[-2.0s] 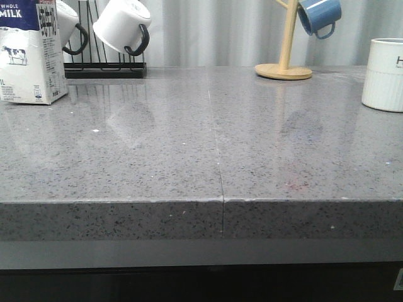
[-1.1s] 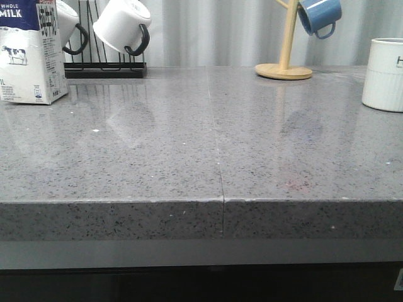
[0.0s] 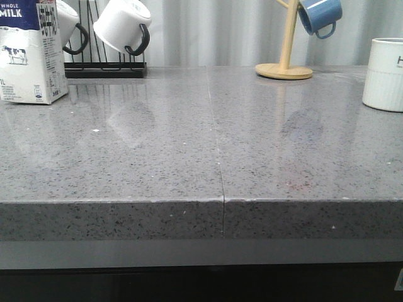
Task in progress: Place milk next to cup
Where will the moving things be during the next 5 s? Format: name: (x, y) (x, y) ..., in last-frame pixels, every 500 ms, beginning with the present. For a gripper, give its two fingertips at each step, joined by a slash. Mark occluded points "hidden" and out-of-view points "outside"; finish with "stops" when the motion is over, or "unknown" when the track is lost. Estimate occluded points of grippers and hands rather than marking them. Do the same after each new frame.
white HOME mug: (392, 75) (392, 75) (392, 75) (392, 75) (381, 64) (364, 46) (346, 28) (242, 54) (219, 79) (217, 85) (216, 86)
robot's right gripper: outside outside outside outside outside outside (388, 33)/(391, 32) (258, 61)/(260, 61) (248, 92)/(251, 92) (247, 93)/(258, 92) (290, 79)/(303, 78)

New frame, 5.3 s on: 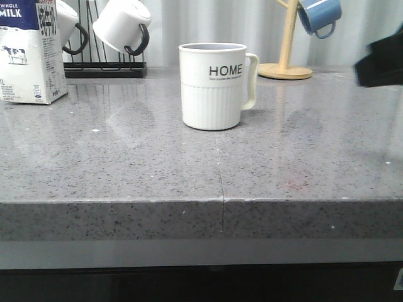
blue and white milk carton: (29, 45) (29, 45) (29, 45) (29, 45) (29, 45) (29, 45) (29, 45) (27, 43) (42, 36) (91, 31) (143, 52)
robot's left gripper: outside outside outside outside outside outside/(32, 17) (21, 34)/(68, 32) (43, 42)/(75, 40) (30, 12)/(62, 10) (124, 22)/(154, 18) (170, 41)/(199, 36)
robot's right gripper: (369, 67)/(373, 66) outside outside stops

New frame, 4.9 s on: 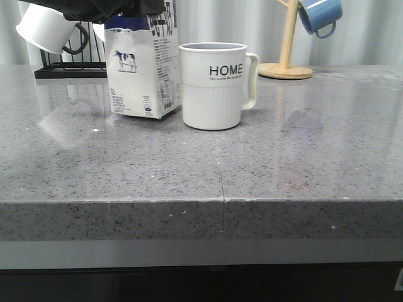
blue and white milk carton: (142, 52) (145, 53) (148, 54) stops
robot's left gripper: (167, 39)/(196, 35) (167, 45)/(203, 39) (164, 44)/(211, 35) (138, 25)/(154, 24) outside outside outside outside outside stops

